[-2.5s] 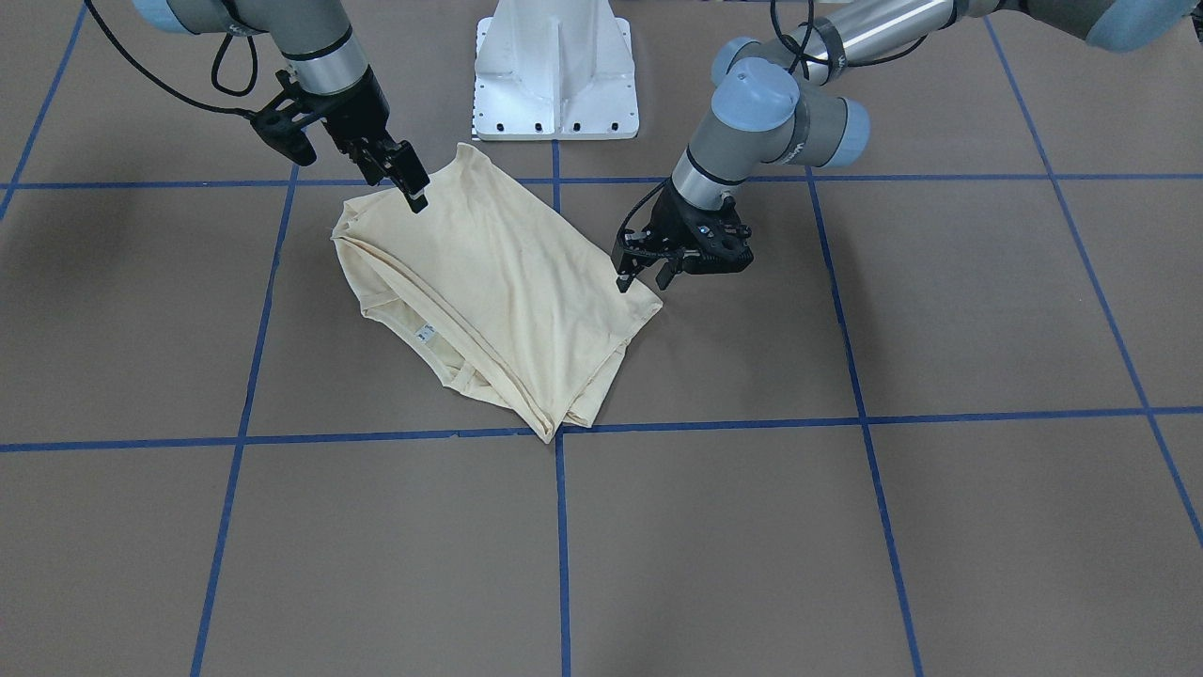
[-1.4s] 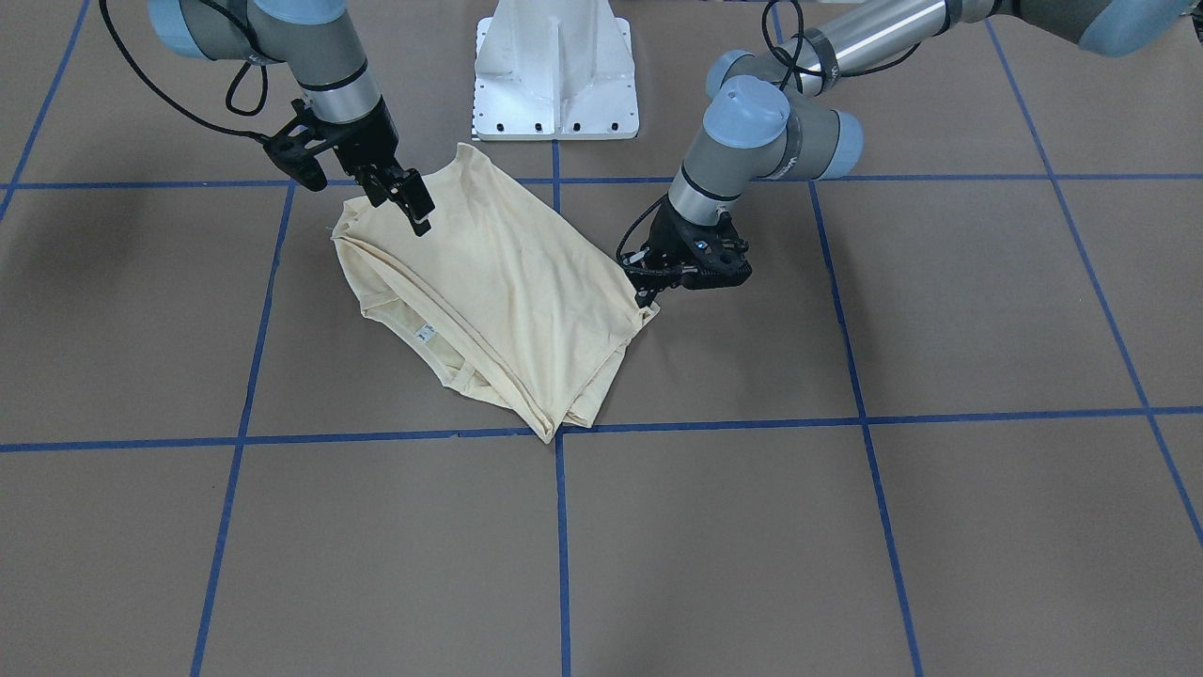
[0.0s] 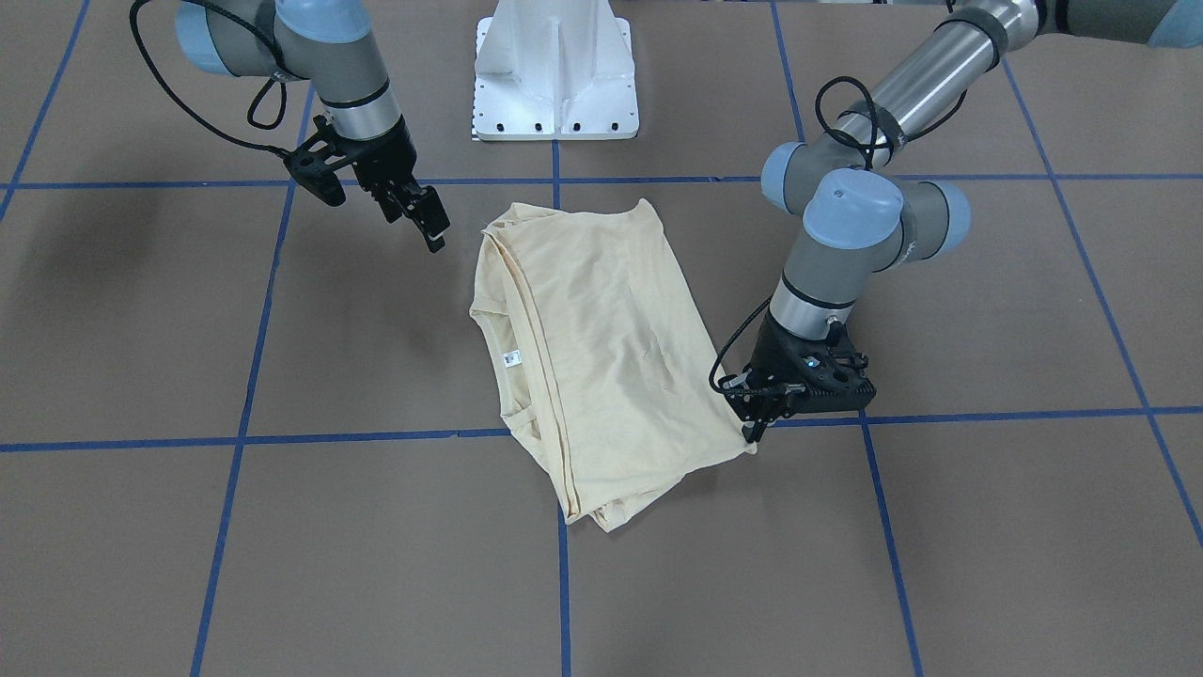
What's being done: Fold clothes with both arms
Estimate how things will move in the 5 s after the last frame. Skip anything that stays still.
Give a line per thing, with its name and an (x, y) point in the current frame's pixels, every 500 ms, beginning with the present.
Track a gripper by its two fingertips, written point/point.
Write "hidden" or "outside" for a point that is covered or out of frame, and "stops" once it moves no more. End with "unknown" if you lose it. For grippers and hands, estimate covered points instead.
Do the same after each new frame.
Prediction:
cream T-shirt: (601, 359) (601, 359) (601, 359) (601, 359) (601, 359) (601, 359) (601, 359) (601, 359) (601, 359) (599, 350) (594, 334)
robot's left gripper: (748, 434)/(747, 434) (760, 461)/(728, 463) (770, 442)/(734, 444) (772, 440)/(734, 442) (771, 439)/(732, 442) (769, 438)/(731, 441) (768, 437)/(730, 440) (770, 435)/(732, 438) (768, 432)/(730, 435) (751, 389)/(716, 392) (690, 248)/(661, 251)
robot's right gripper: (437, 249)/(398, 222) (469, 248)/(433, 221) (496, 233)/(469, 207) (511, 246)/(487, 221) (513, 253)/(492, 232) (511, 254)/(492, 234) (510, 256)/(491, 236) (508, 255)/(493, 240) (504, 243)/(503, 242) (504, 232)/(503, 230) (508, 203)/(507, 202)

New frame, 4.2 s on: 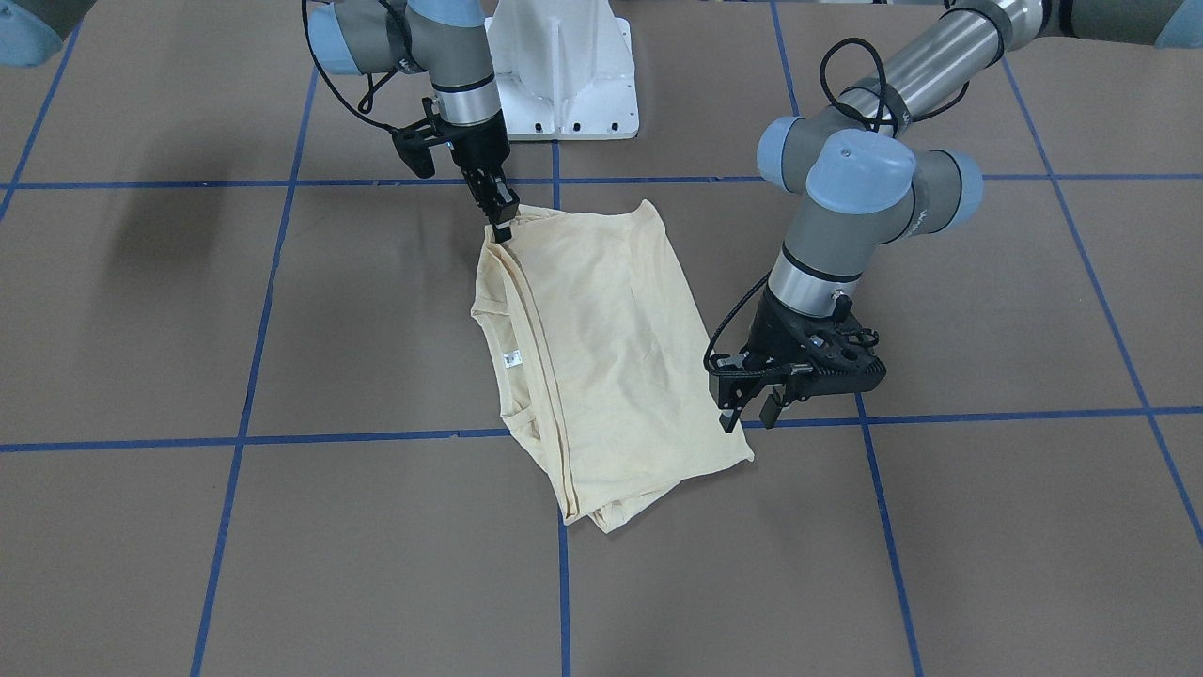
cream T-shirt: (601, 359) (597, 342) (592, 327) stops
robot's left gripper: (763, 425)/(725, 429) (727, 327)/(695, 330) (667, 198)/(639, 203) (658, 182)/(632, 189) (656, 184)/(634, 191) (643, 176)/(629, 181) (632, 173)/(632, 173) (639, 171)/(629, 174) (645, 169)/(622, 176) (644, 174)/(626, 179) (646, 180)/(631, 185)
robot's right gripper: (503, 241)/(502, 240) (508, 213)/(507, 212) (505, 199)/(504, 198) (500, 194)/(499, 193) stops

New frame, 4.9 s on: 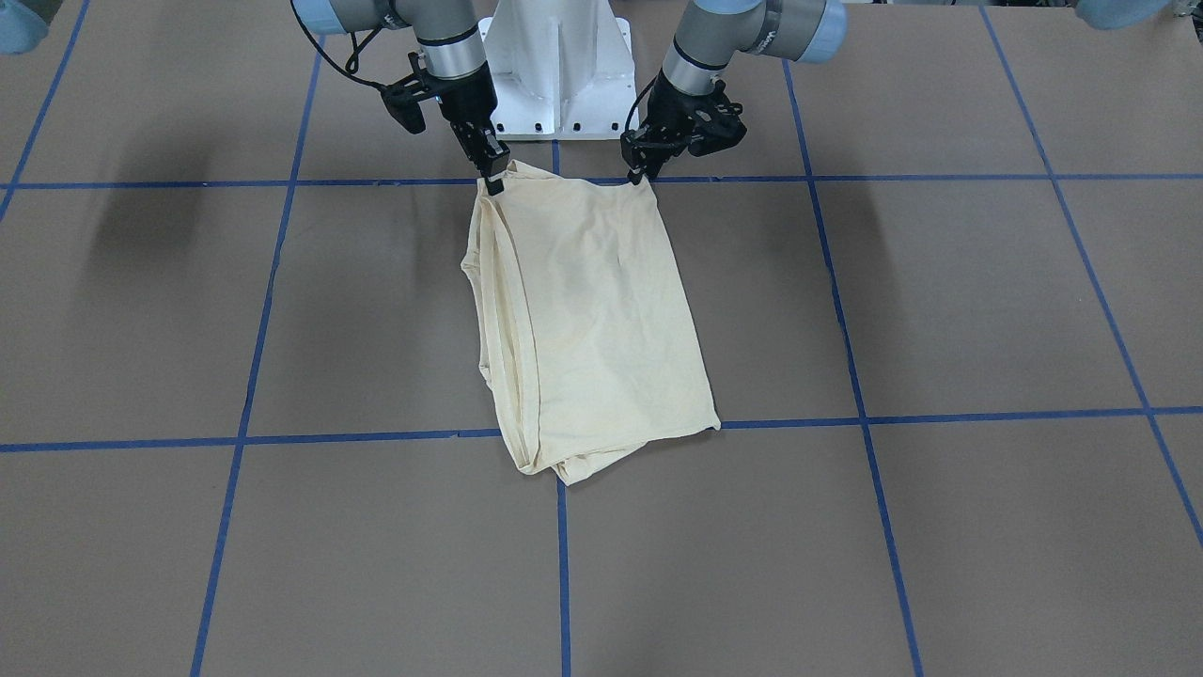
cream T-shirt: (586, 322) (585, 316) (582, 308) (579, 280) (588, 320) (595, 341) (603, 360) (604, 374) (596, 384) stops
robot's left gripper: (646, 180)/(630, 184) (638, 182)/(638, 183) (633, 150)/(632, 150) (641, 127)/(641, 127) (668, 201)/(668, 201) (688, 282)/(687, 282) (704, 356)/(703, 356) (745, 412)/(733, 415) (792, 413)/(733, 423) (843, 380)/(779, 374) (996, 346)/(926, 323)
robot's right gripper: (496, 194)/(495, 193) (496, 194)/(495, 193) (496, 181)/(495, 180) (494, 163)/(493, 162) (498, 258)/(497, 256) (509, 343)/(508, 341) (527, 390)/(526, 388) (529, 447)/(527, 443) (488, 517)/(452, 476) (331, 533)/(280, 491) (80, 493)/(13, 478)

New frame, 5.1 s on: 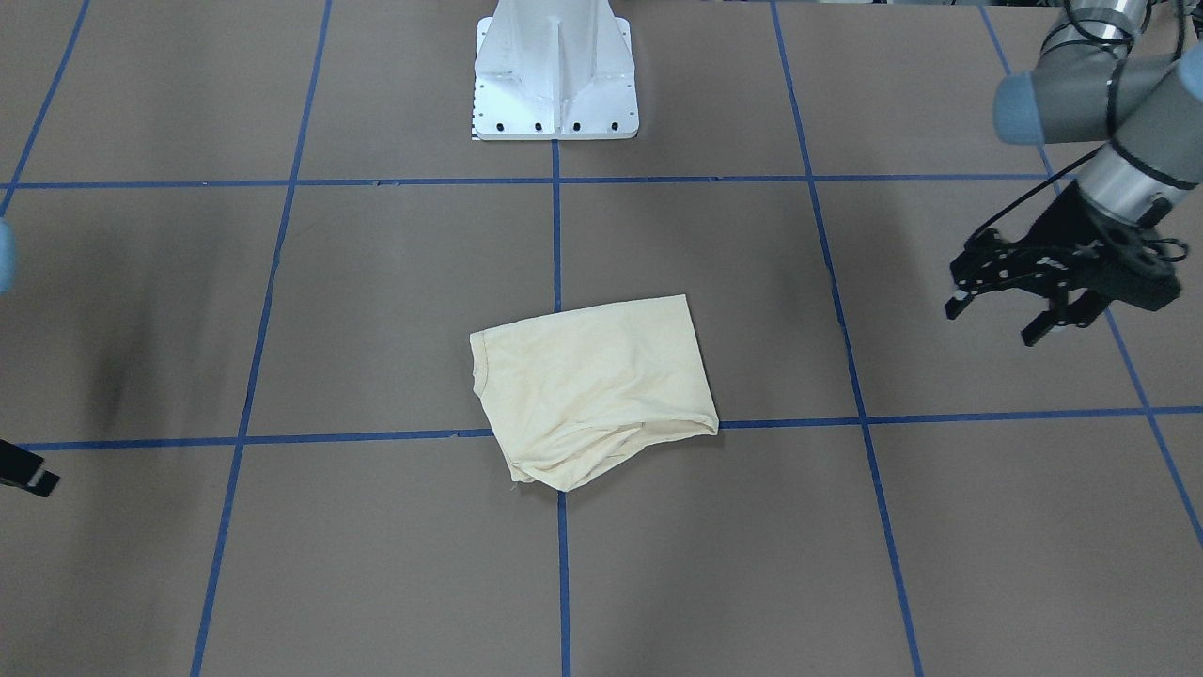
robot's left gripper: (1021, 343)/(950, 318) (1192, 309)/(1110, 278) outside/(1199, 207) outside/(1201, 186) outside/(1198, 187) outside/(1188, 186) outside/(1176, 200) outside/(1176, 204) outside/(1178, 191) outside/(1174, 185) outside/(1177, 195)
robot's right gripper: (52, 487)/outside outside outside outside outside outside outside outside outside stops

